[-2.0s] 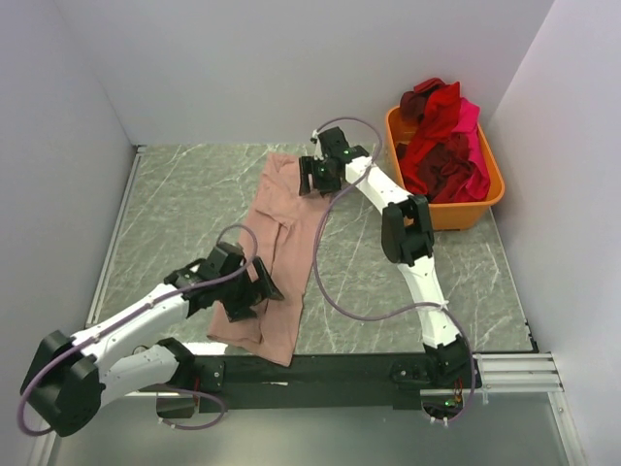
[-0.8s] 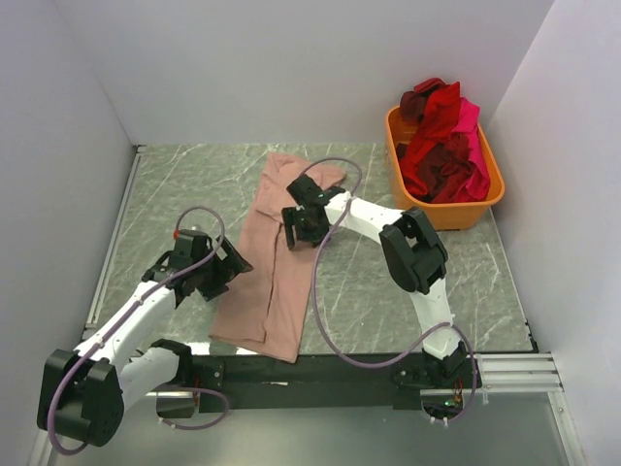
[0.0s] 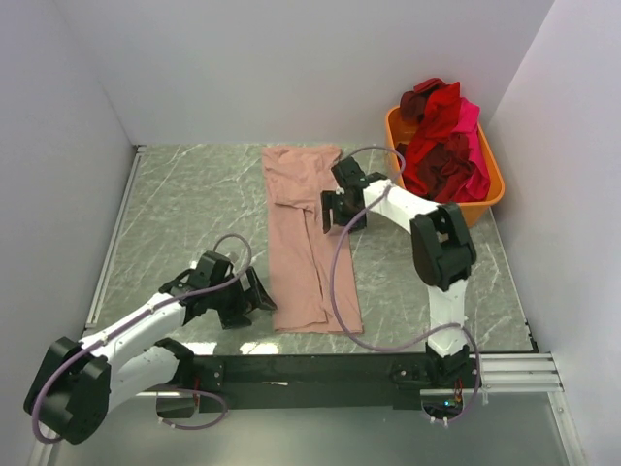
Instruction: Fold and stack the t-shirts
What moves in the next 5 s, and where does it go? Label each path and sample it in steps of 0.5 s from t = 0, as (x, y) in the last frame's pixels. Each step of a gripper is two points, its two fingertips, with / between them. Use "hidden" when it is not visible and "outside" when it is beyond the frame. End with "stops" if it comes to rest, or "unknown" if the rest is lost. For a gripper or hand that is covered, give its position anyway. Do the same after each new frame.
dusty pink t-shirt: (310, 240) (310, 240) (310, 240) (310, 240) (307, 245) (305, 240) (305, 226) (304, 214) (305, 211) stops
robot's left gripper: (251, 322)/(275, 307) (270, 331)/(281, 326) (278, 329)/(278, 329) (276, 333)/(276, 333) (275, 337)/(275, 337) (275, 332)/(275, 332) (279, 278)/(279, 278) (271, 235)/(271, 235) (271, 220)/(271, 220) (272, 215)/(272, 215) (259, 217)/(282, 204)
robot's right gripper: (325, 232)/(347, 232) (341, 267)/(364, 270) (348, 287)/(370, 290) (346, 325)/(364, 328) (352, 340)/(352, 340) (343, 328)/(343, 328) (335, 267)/(335, 267) (332, 233)/(332, 233) (333, 214)/(333, 214) (335, 205)/(335, 205) (325, 199)/(337, 201)

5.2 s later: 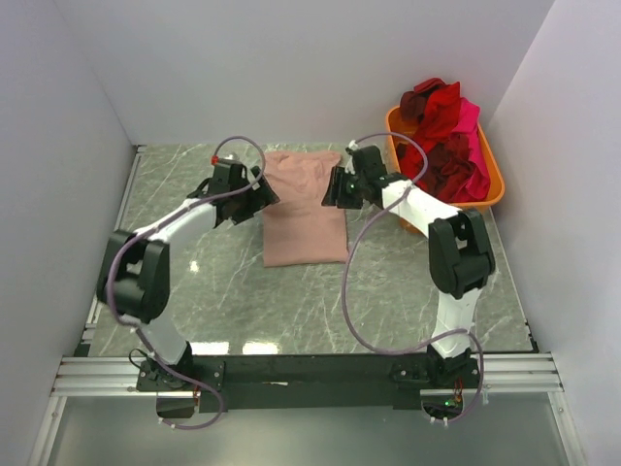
dusty pink t-shirt: (304, 208) (304, 208) (304, 208) (304, 208) (305, 229) (307, 244) (310, 229) (311, 226) (311, 222) stops
robot's left gripper: (254, 214)/(278, 200) (253, 261)/(277, 247) (265, 264)/(275, 258) (271, 260)/(271, 260) (261, 292)/(261, 292) (260, 272)/(260, 272) (263, 219)/(263, 219) (267, 197)/(267, 197) (270, 186)/(270, 186) (254, 183)/(279, 171) (259, 202)/(284, 193)
robot's right gripper: (323, 204)/(337, 206) (340, 258)/(353, 261) (338, 260)/(348, 263) (341, 260)/(341, 260) (342, 306)/(342, 306) (352, 281)/(352, 281) (361, 237)/(361, 237) (363, 216)/(363, 216) (359, 200)/(359, 200) (347, 178)/(367, 184) (343, 199)/(366, 202)

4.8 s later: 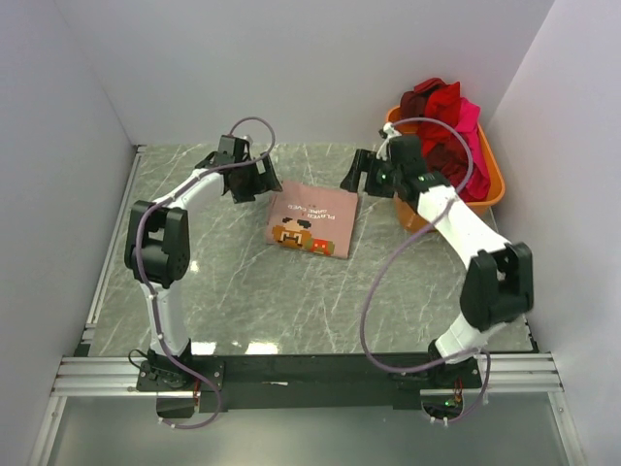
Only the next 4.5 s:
dusty pink t-shirt: (311, 219) (311, 219) (303, 220) (239, 205) (191, 183) (182, 179) stops
robot's left gripper: (256, 199)/(282, 189) (272, 210)/(292, 205) (274, 215)/(274, 215) (208, 197)/(208, 197) (163, 174)/(164, 174) (130, 159)/(159, 158) (153, 145)/(184, 132) (232, 250)/(261, 239) (217, 249)/(244, 235) unknown
robot's right gripper: (342, 185)/(365, 189) (356, 219)/(380, 222) (361, 221)/(386, 223) (367, 224)/(393, 227) (380, 229)/(408, 233) (383, 232)/(411, 238) (384, 230)/(412, 236) (378, 234)/(404, 241) (373, 234)/(397, 242) unknown

